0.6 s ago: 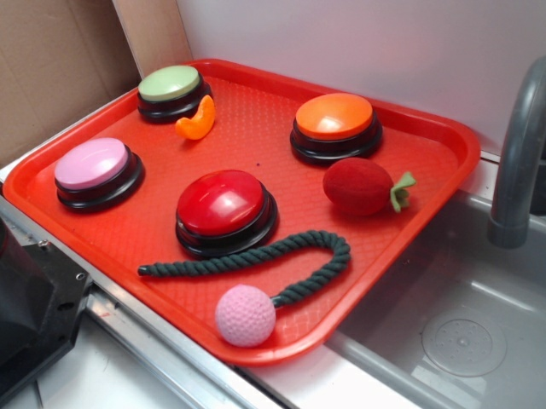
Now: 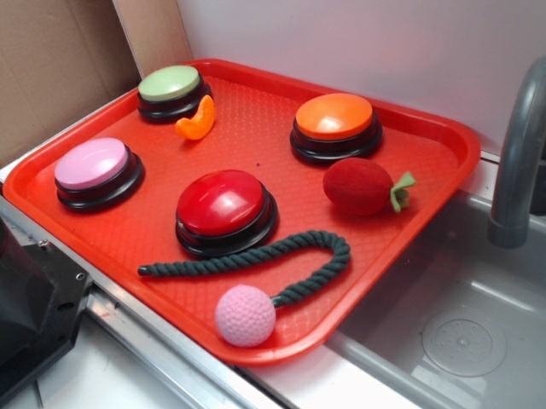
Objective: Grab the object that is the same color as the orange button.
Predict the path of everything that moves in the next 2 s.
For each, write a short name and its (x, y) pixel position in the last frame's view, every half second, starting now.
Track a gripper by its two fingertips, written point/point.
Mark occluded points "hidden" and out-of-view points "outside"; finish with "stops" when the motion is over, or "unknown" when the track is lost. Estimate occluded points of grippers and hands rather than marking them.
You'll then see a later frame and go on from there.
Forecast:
robot's right gripper: outside (69, 40)/(133, 32) (135, 80)/(194, 70) (168, 123)/(223, 115) (179, 136)/(225, 128)

